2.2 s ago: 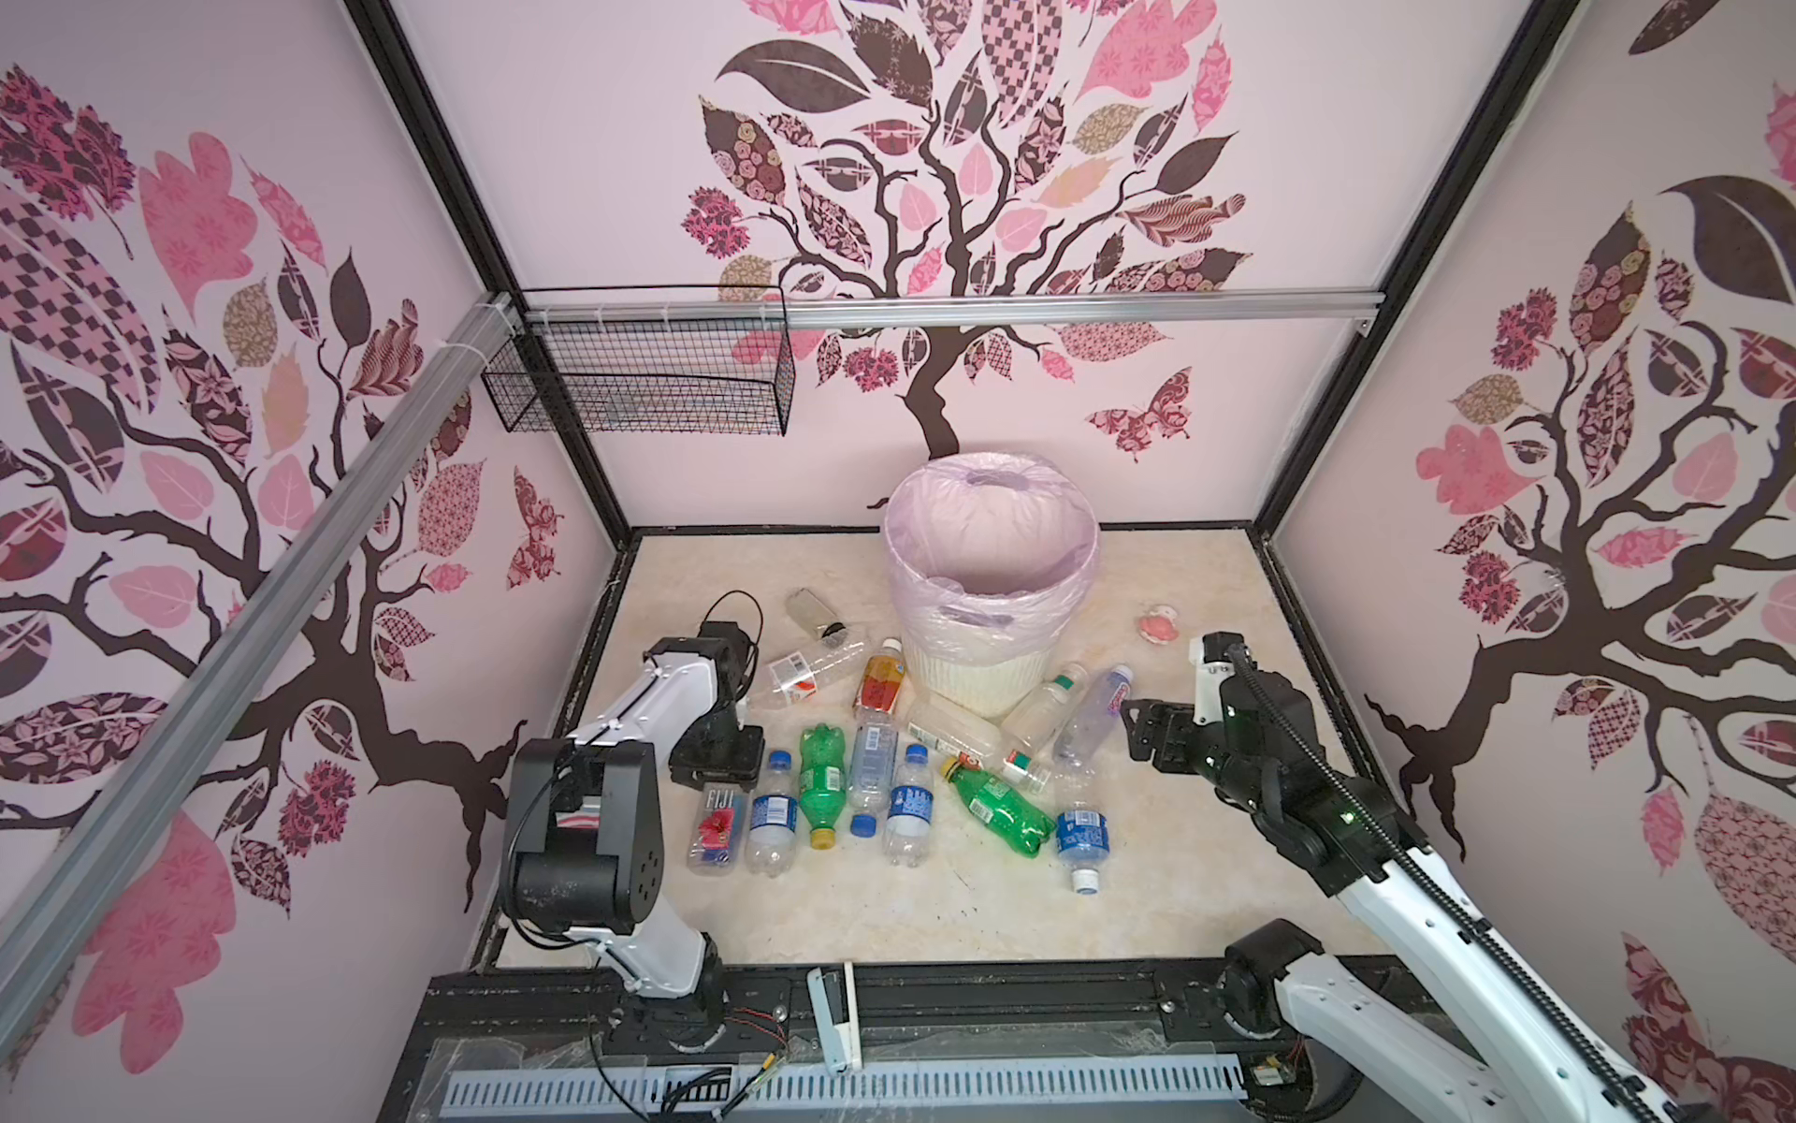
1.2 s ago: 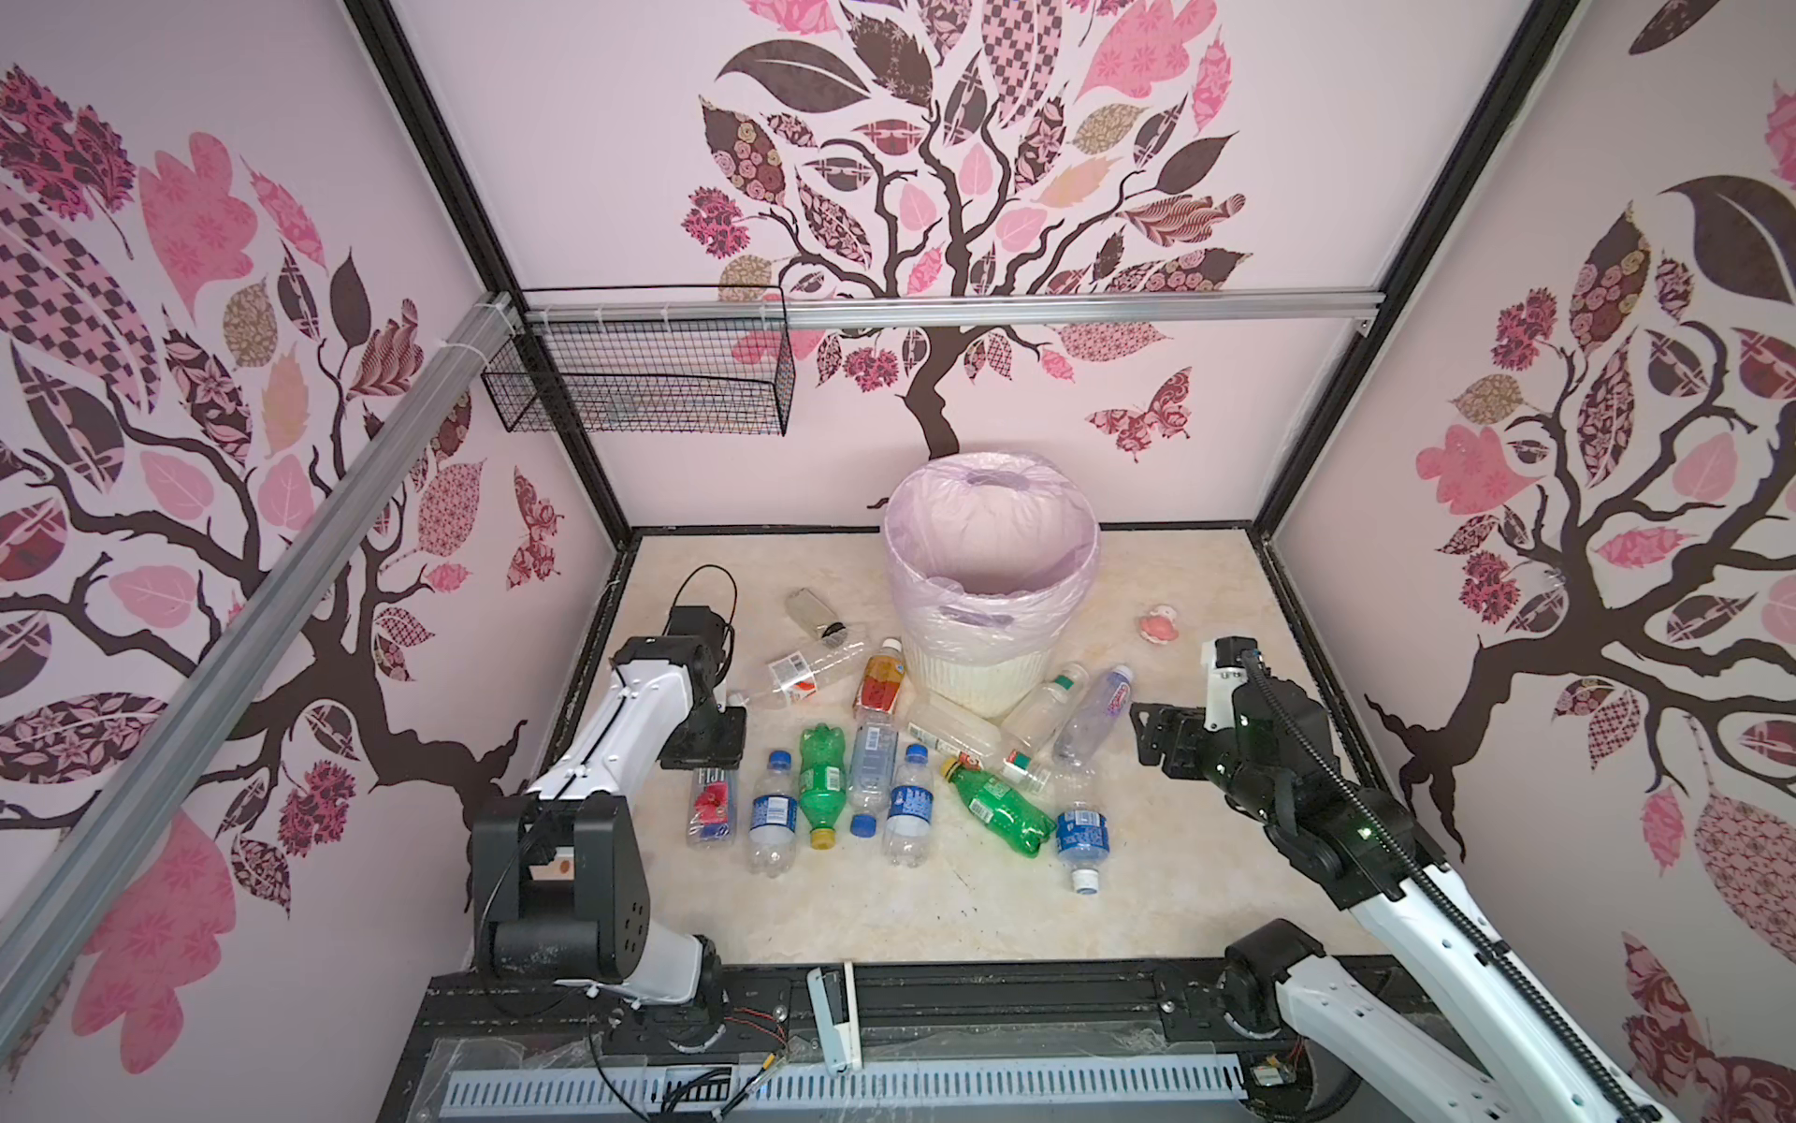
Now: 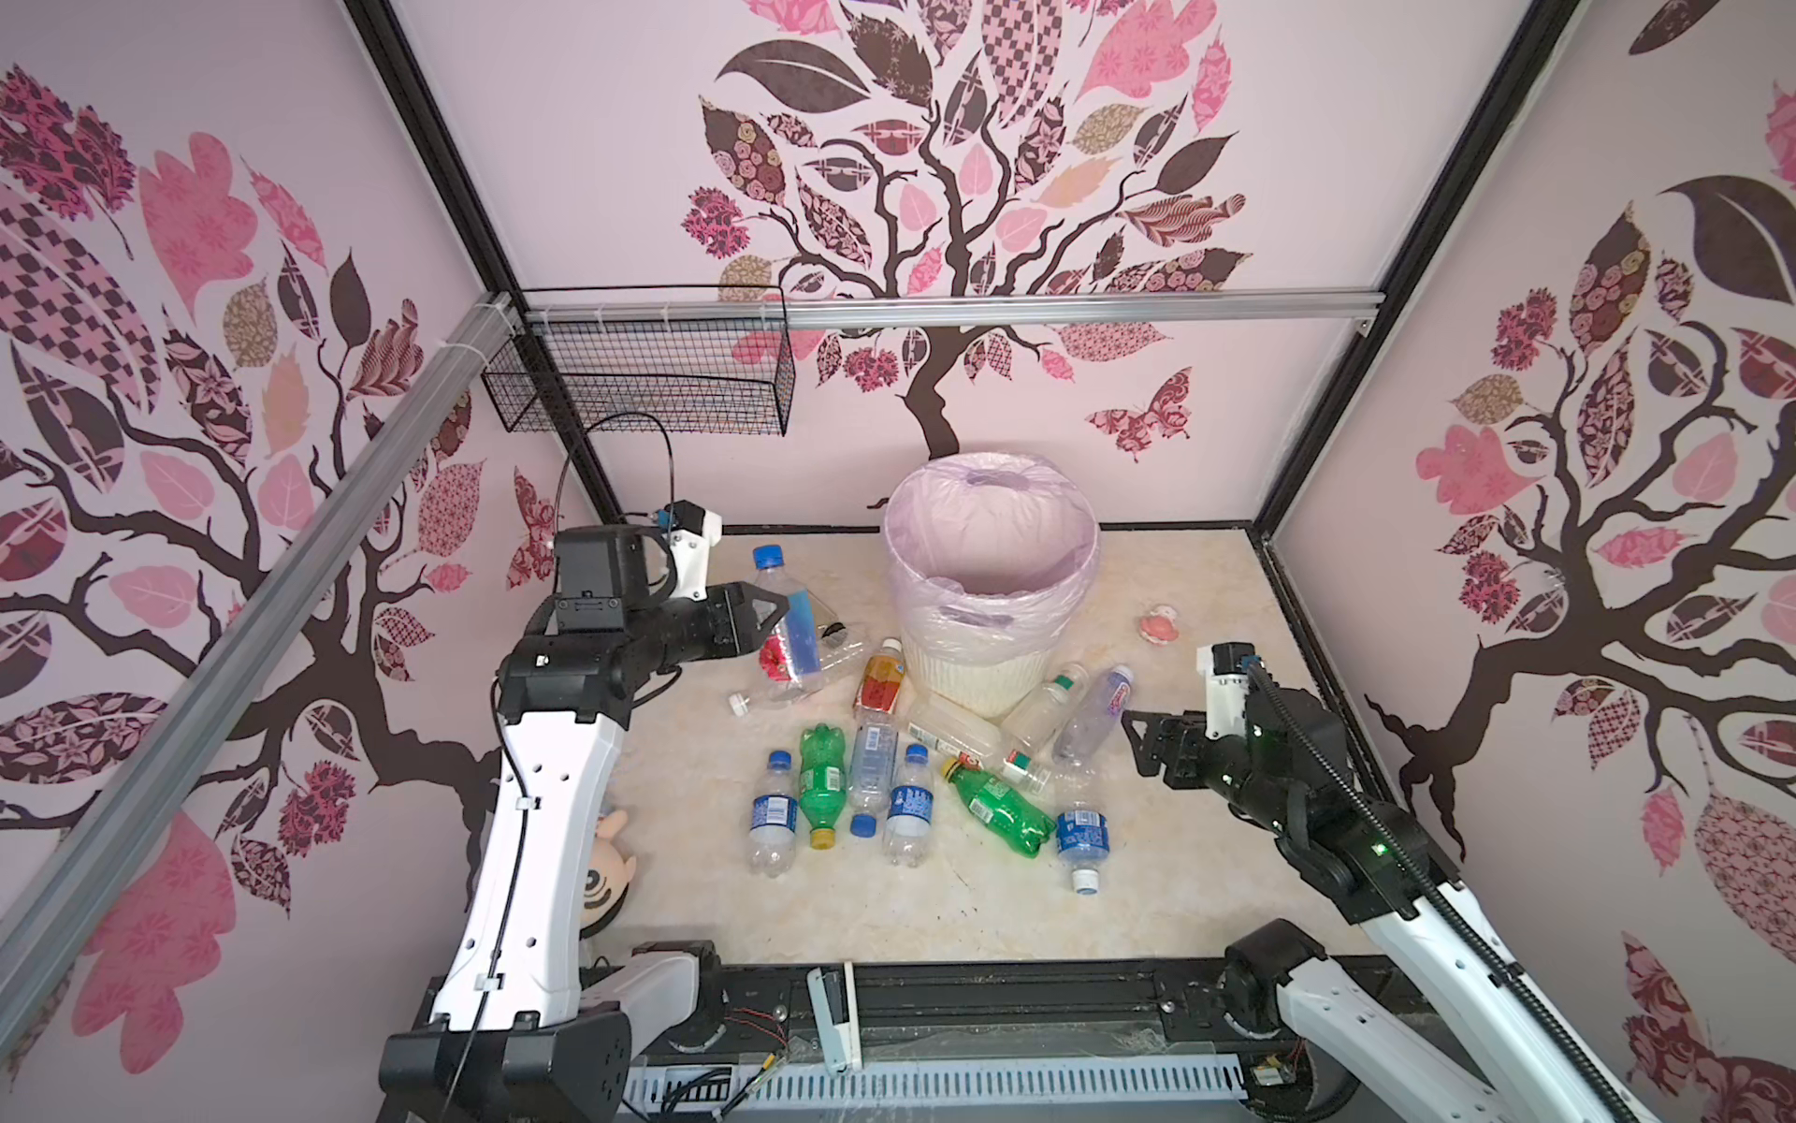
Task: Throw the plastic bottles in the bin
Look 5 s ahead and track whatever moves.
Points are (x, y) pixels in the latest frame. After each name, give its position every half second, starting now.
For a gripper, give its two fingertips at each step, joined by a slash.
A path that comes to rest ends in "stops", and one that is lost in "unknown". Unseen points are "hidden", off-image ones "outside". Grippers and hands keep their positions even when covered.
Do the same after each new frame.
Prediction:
square bottle with red flower label: (783, 615) (822, 519) (878, 472) (911, 483) (926, 493) (926, 500) hidden hidden hidden hidden hidden
robot's left gripper: (755, 608)/(781, 605) (796, 513)/(814, 507) (851, 468)/(866, 461) (891, 467)/(907, 461) (892, 485)/(914, 479) (900, 492)/(922, 485) (893, 503)/(927, 494) (807, 537)/(859, 542) (755, 628)/(808, 640) (753, 651)/(802, 663) (765, 654)/(812, 666)

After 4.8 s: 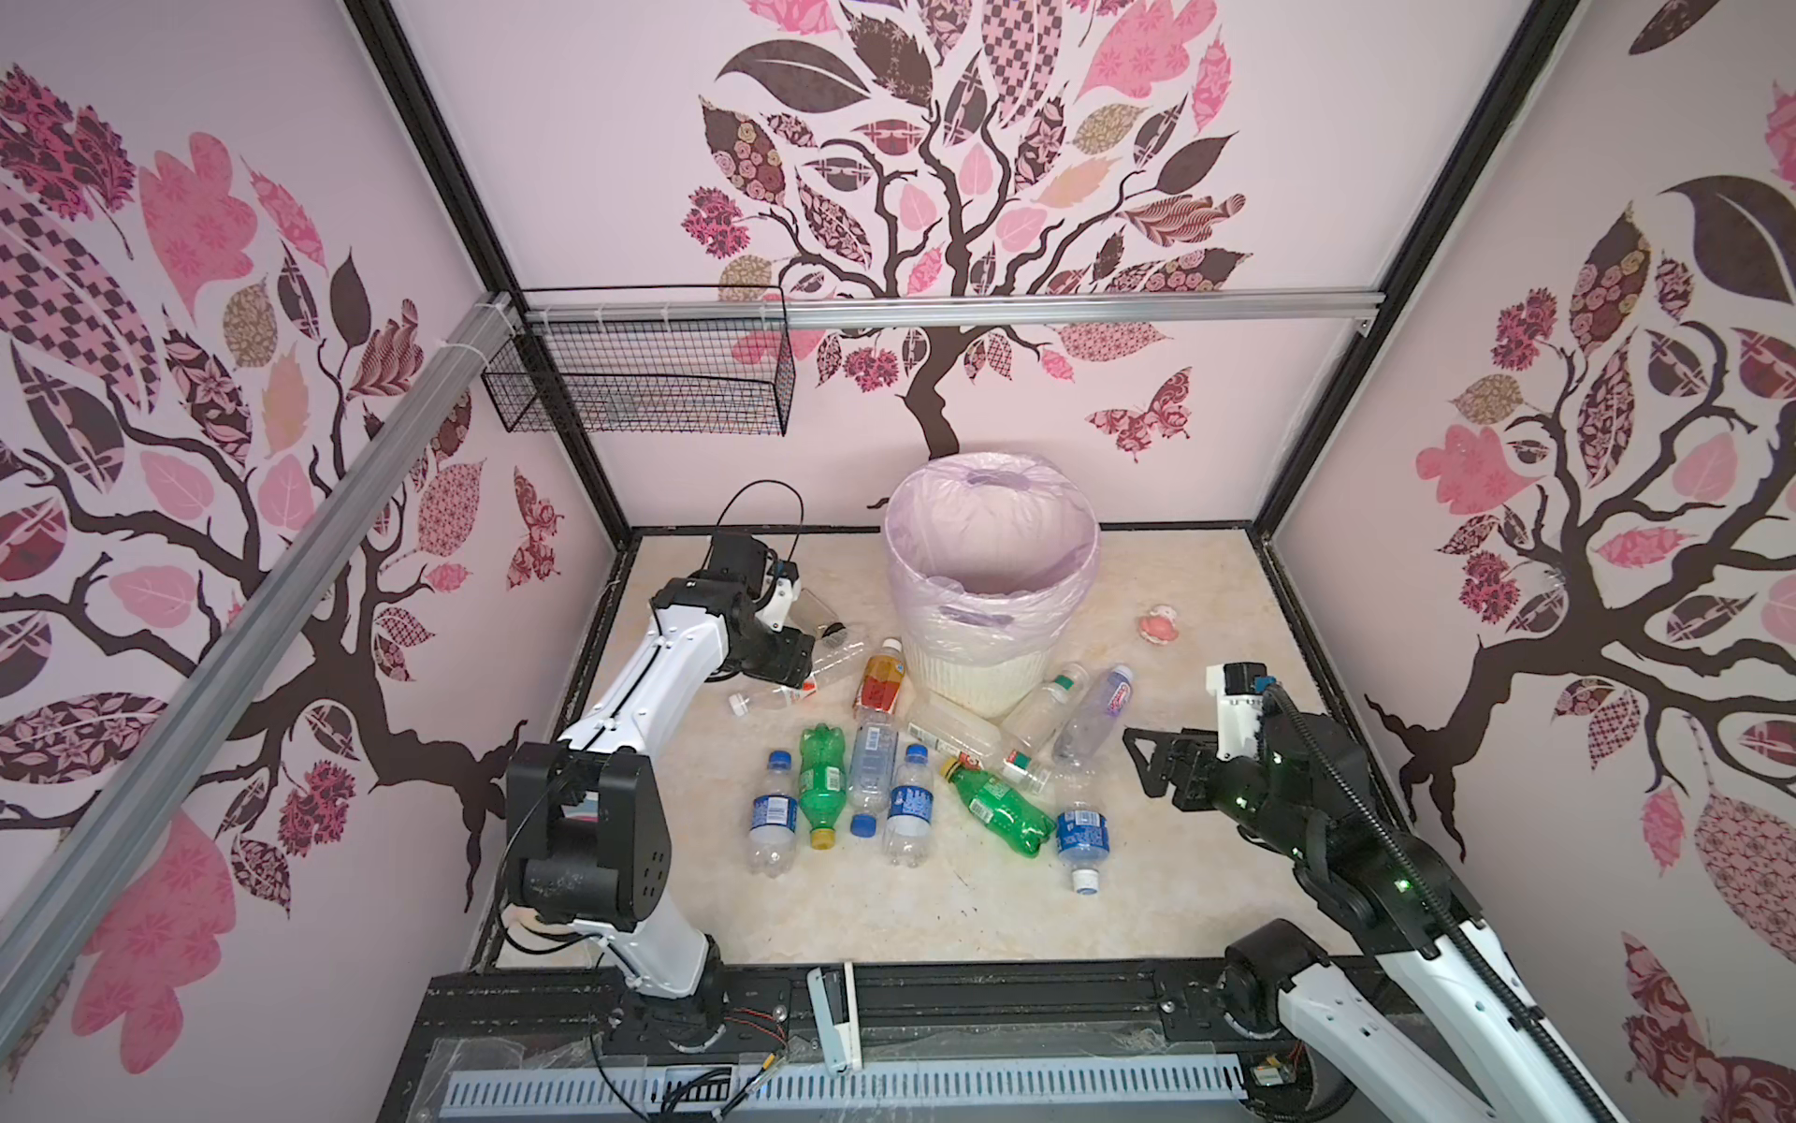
clear bottle with red-white label: (805, 671) (807, 673) (808, 674) (805, 677) (800, 666) (794, 651) (788, 600) (791, 547) (829, 491) (874, 465) (923, 458)
robot's left gripper: (759, 657)/(806, 669) (771, 647)/(818, 661) (783, 654)/(828, 671) (791, 658)/(828, 675) (793, 663)/(821, 676) (783, 636)/(813, 649) (757, 582)/(793, 591) (766, 543)/(805, 549) (803, 494)/(837, 496) (863, 448)/(892, 447) (906, 458)/(934, 455)

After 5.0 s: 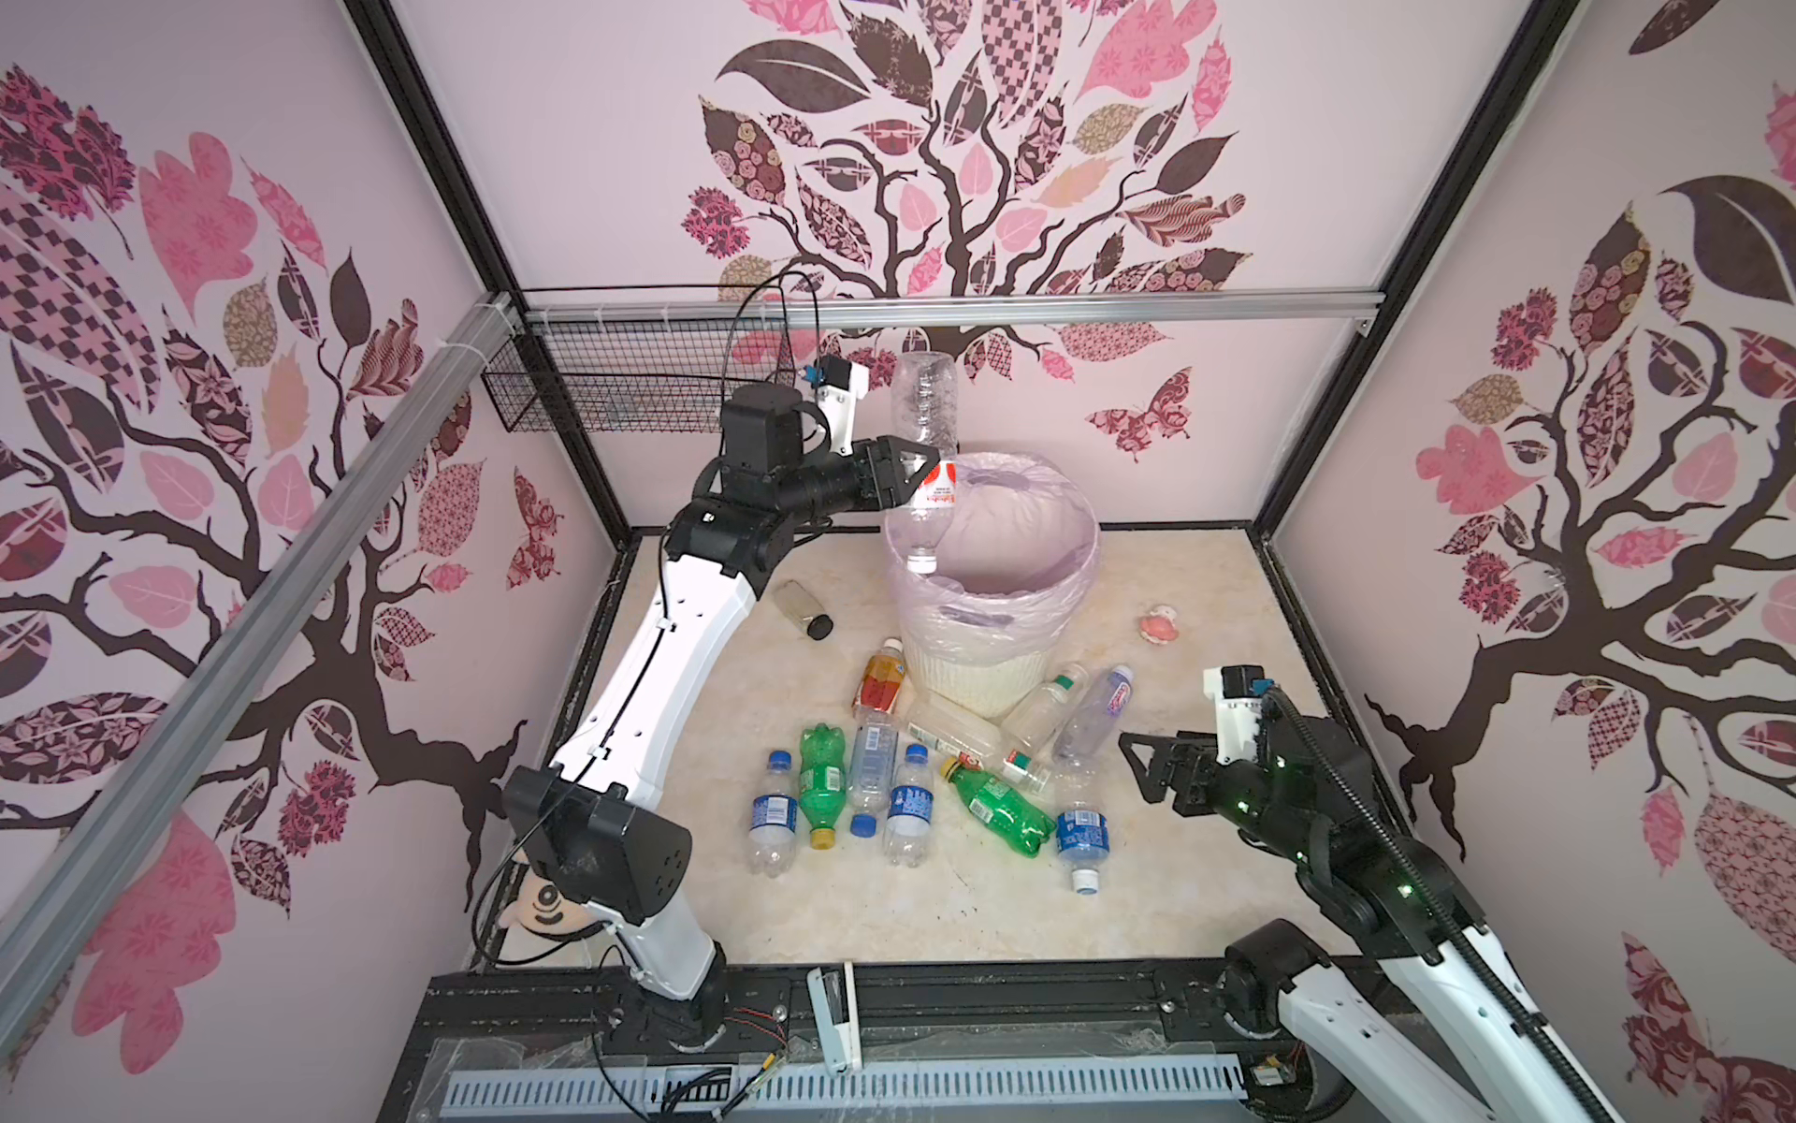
clear bottle with red-white label: (923, 458) (946, 458) (969, 495) (992, 532) (998, 542) stops
robot's left gripper: (906, 458)/(934, 455) (926, 458)/(956, 457) (936, 477)/(972, 482) (921, 482)/(968, 492) (828, 536)/(891, 556) (757, 670)/(825, 687) (746, 729)/(813, 742) stops
robot's right gripper: (1120, 739)/(1174, 735) (1120, 739)/(1174, 735) (1120, 739)/(1174, 735) (1120, 739)/(1174, 735) (1120, 739)/(1174, 735) (1111, 741)/(1164, 742) (1100, 769)/(1151, 778) (1089, 791)/(1138, 803) (1075, 793)/(1120, 804) (1066, 796)/(1107, 804) (1084, 793)/(1119, 800)

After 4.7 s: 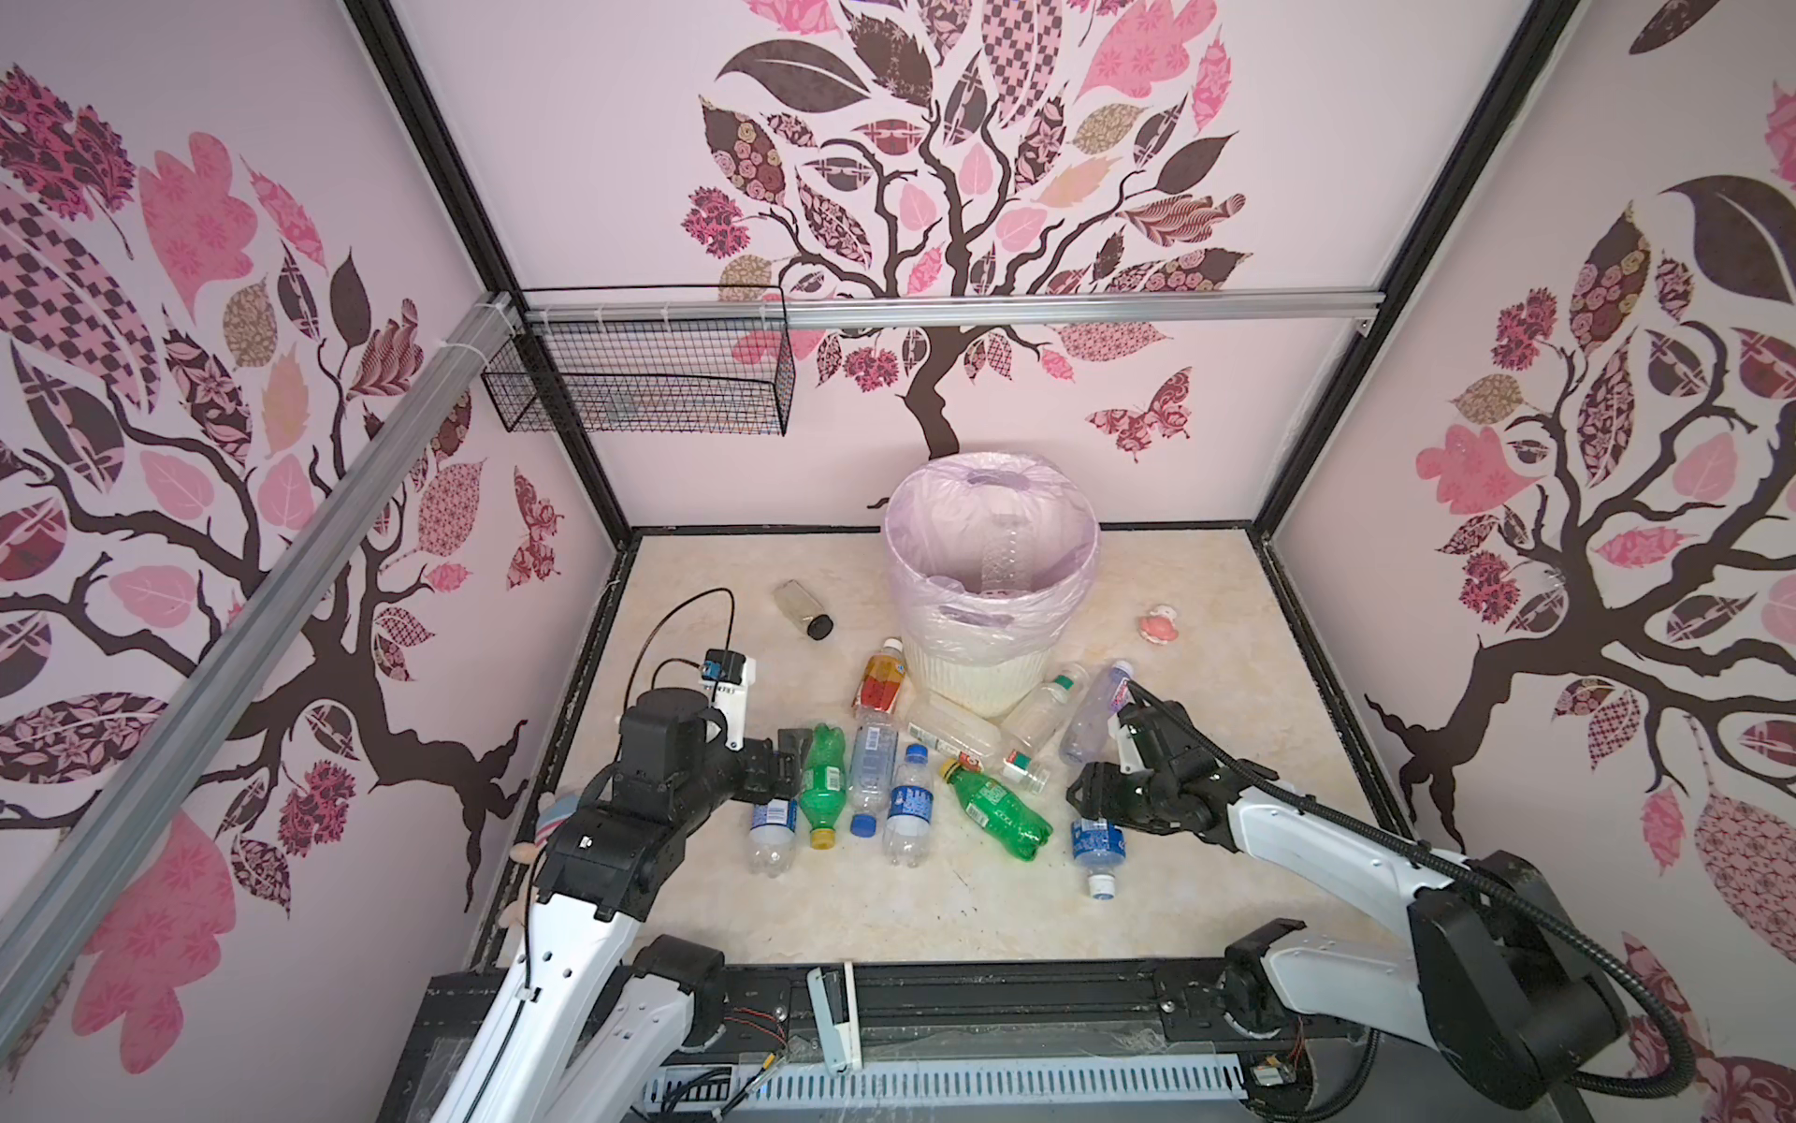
blue-label bottle with white cap: (1097, 834) (1113, 792) (1123, 702) (1102, 620) (1064, 562) (1033, 517) hidden hidden hidden hidden hidden
robot's left gripper: (742, 725)/(809, 737) (742, 725)/(809, 737) (740, 725)/(807, 736) (738, 727)/(805, 737) (735, 726)/(802, 736) (733, 728)/(800, 737) (733, 729)/(800, 737) (733, 730)/(797, 736) (730, 753)/(792, 749) (734, 767)/(789, 757) (746, 810)/(793, 800)
robot's right gripper: (1070, 797)/(1105, 804) (1093, 759)/(1128, 765) (1107, 661)/(1144, 665) (1100, 530)/(1138, 533) (1039, 470)/(1073, 472) (1007, 476)/(1044, 478) (998, 503)/(1045, 505) (1044, 551)/(1101, 543) (1091, 665)/(1151, 657) (1094, 709)/(1153, 705) (1086, 728)/(1140, 726)

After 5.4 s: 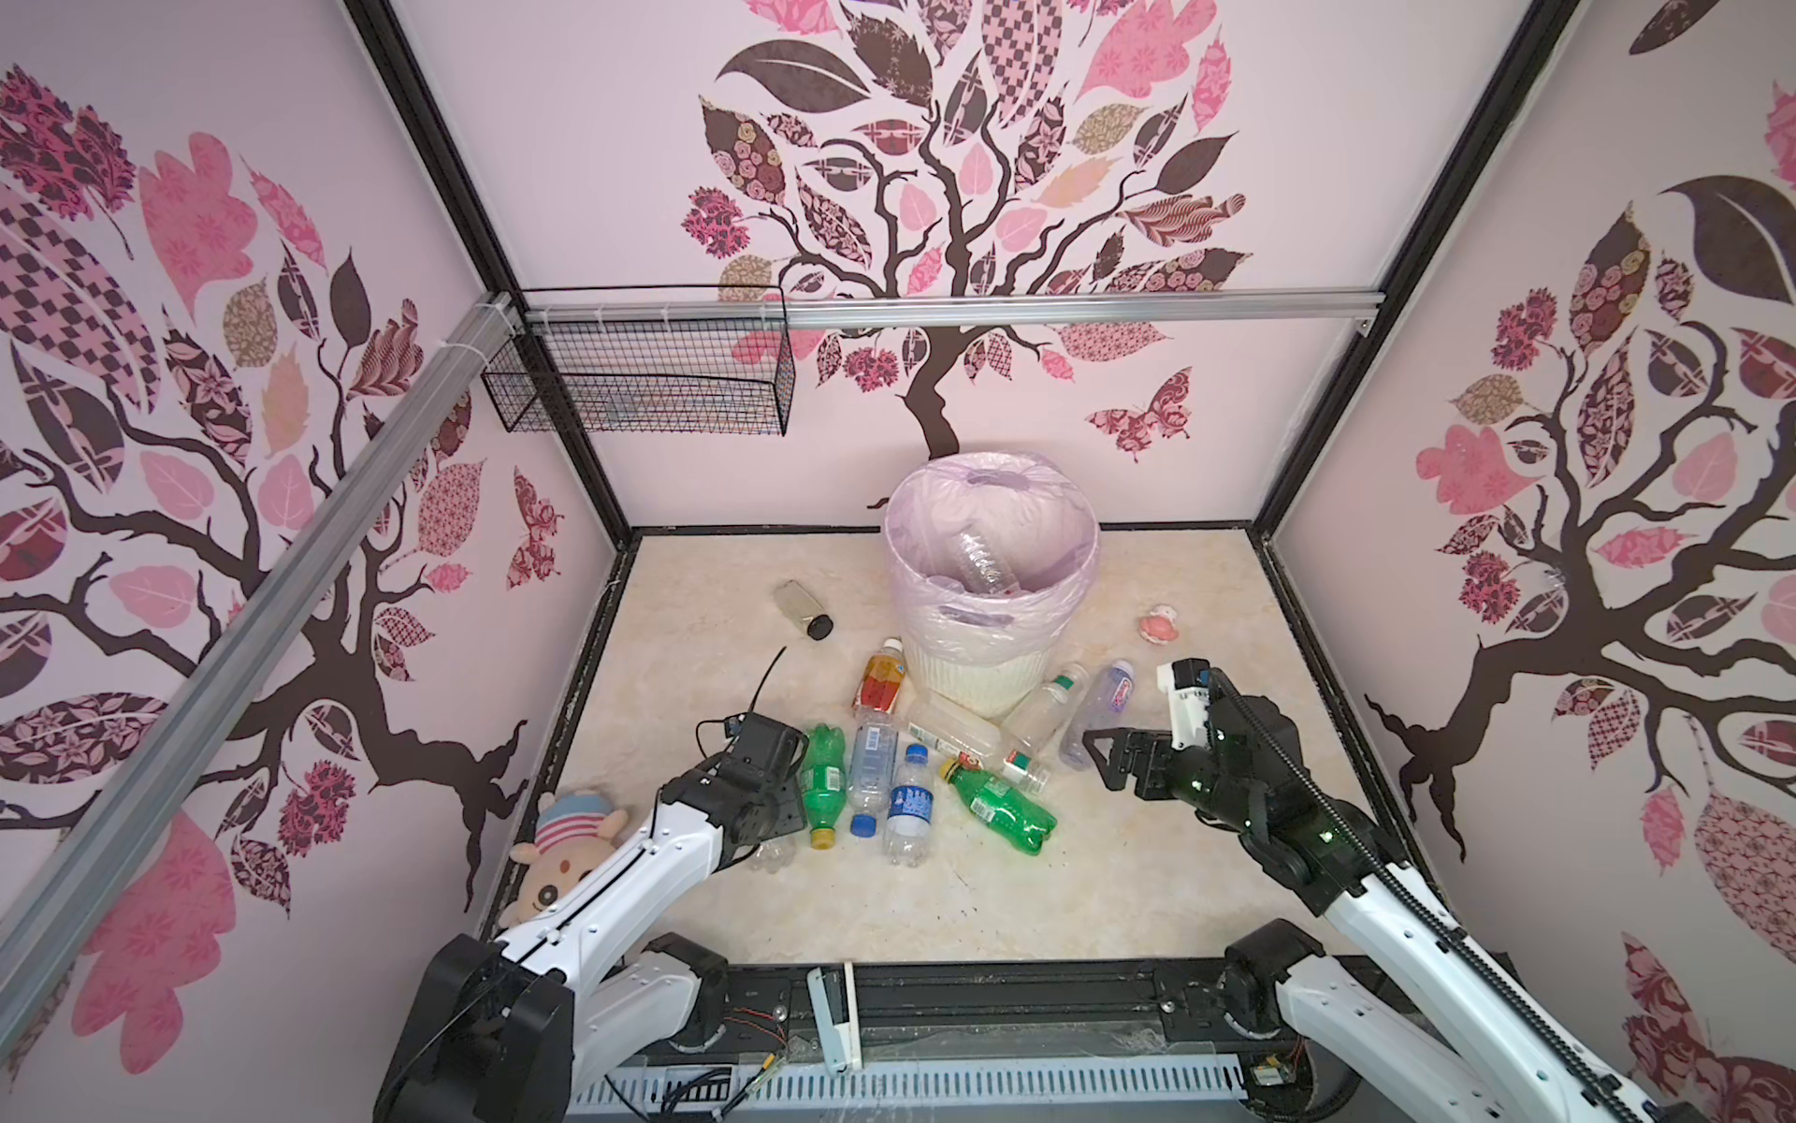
water bottle with blue cap: (775, 811) (780, 806) (774, 793) (773, 693) (829, 567) (888, 522) (946, 478) (957, 474) (994, 561) (1009, 576) (1010, 576)
robot's left gripper: (747, 816)/(790, 805) (759, 807)/(795, 798) (751, 798)/(784, 789) (762, 698)/(795, 693) (812, 571)/(845, 571) (887, 514)/(915, 514) (939, 477)/(962, 474) (941, 480)/(969, 475) (933, 482)/(974, 476) (833, 529)/(885, 520) (744, 631)/(816, 635)
robot's right gripper: (1084, 738)/(1138, 736) (1085, 738)/(1139, 737) (1086, 740)/(1140, 740) (1096, 738)/(1151, 742) (1104, 743)/(1162, 748) (1109, 747)/(1166, 753) (1114, 753)/(1171, 760) (1116, 754)/(1173, 761) (1116, 753)/(1172, 761) (1109, 745)/(1170, 758) (1096, 717)/(1150, 731)

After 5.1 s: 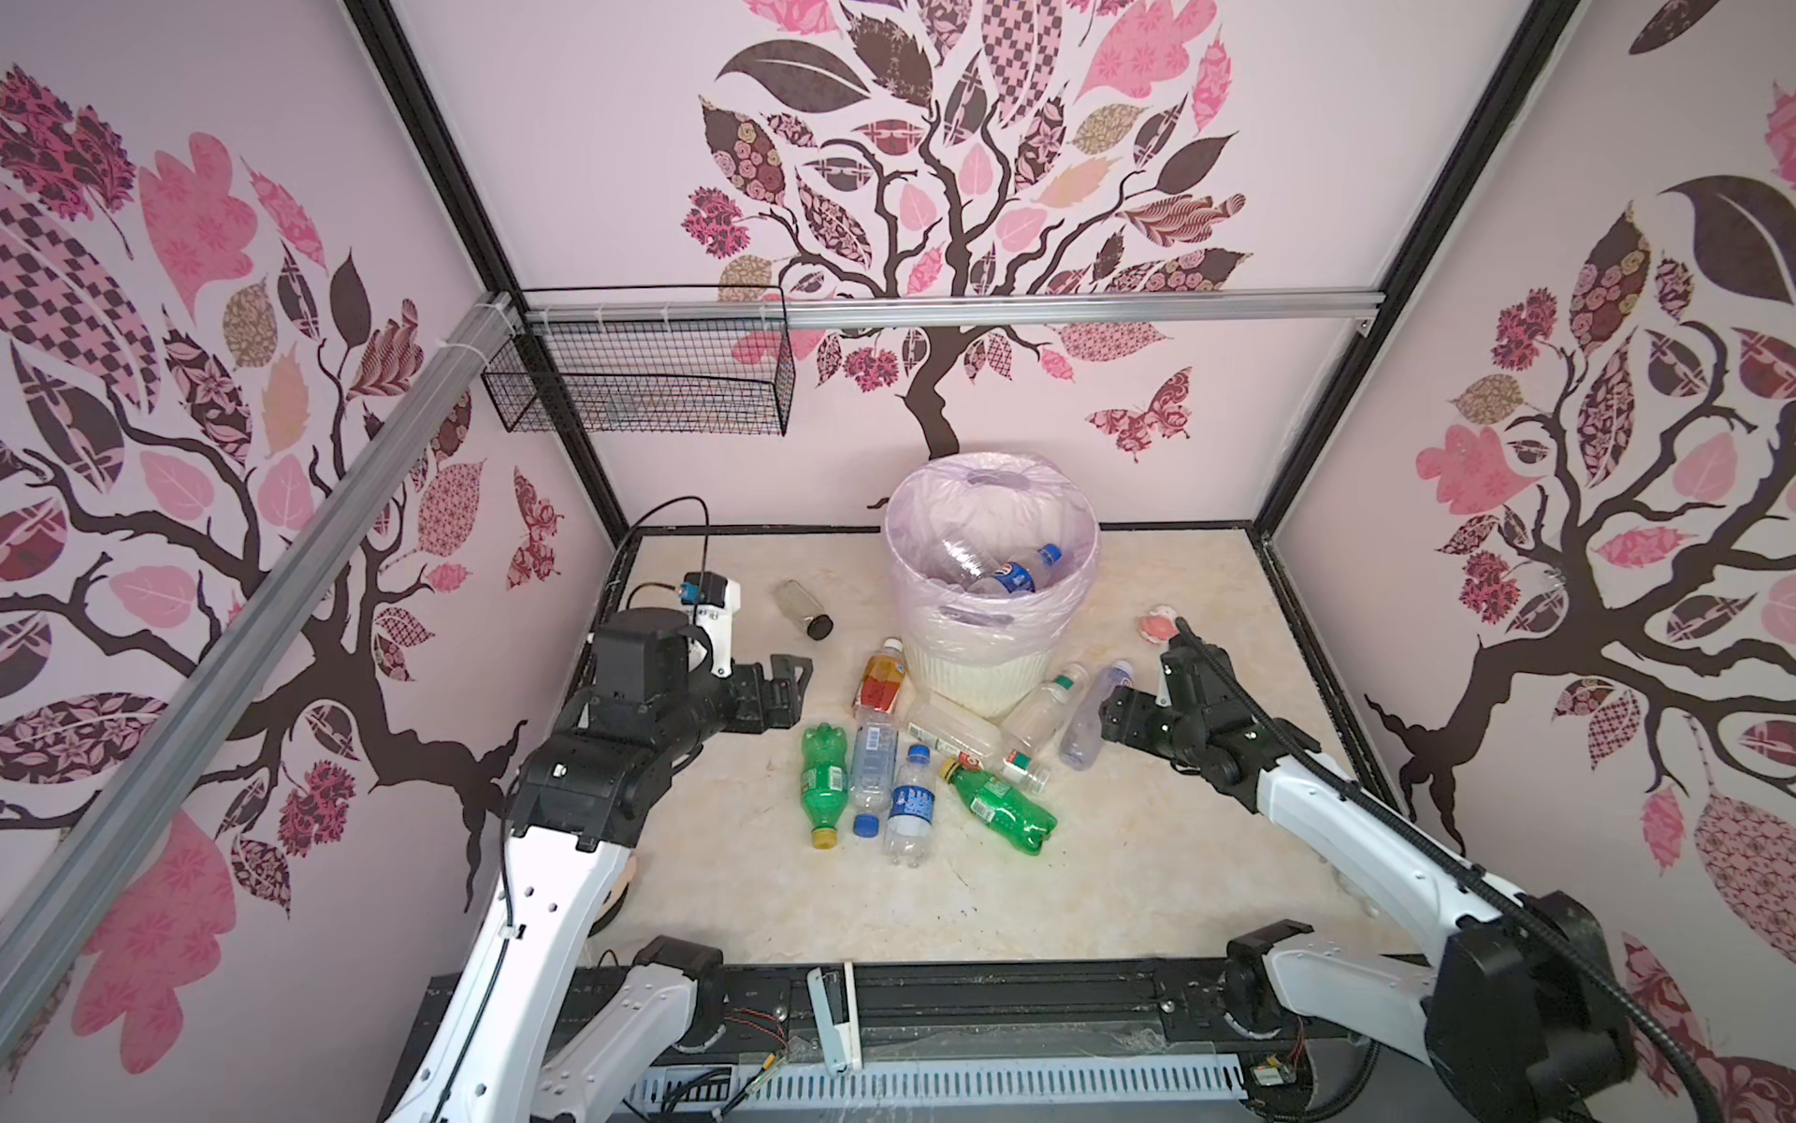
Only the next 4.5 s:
pale purple bottle: (1097, 713) (1094, 713) (1111, 713) (1114, 710) (1135, 636) (1142, 514) (1101, 459) (1061, 466) (1025, 496) (990, 526)
robot's left gripper: (737, 664)/(809, 668) (725, 723)/(796, 726) (728, 736)/(797, 737) stops
robot's right gripper: (1101, 709)/(1153, 723) (1091, 701)/(1140, 712) (1086, 709)/(1127, 718) (1096, 709)/(1128, 715) (1117, 640)/(1153, 645) (1125, 502)/(1161, 507) (1072, 458)/(1101, 461) (1037, 465)/(1065, 467) (1020, 479)/(1052, 481) (1017, 482)/(1059, 484)

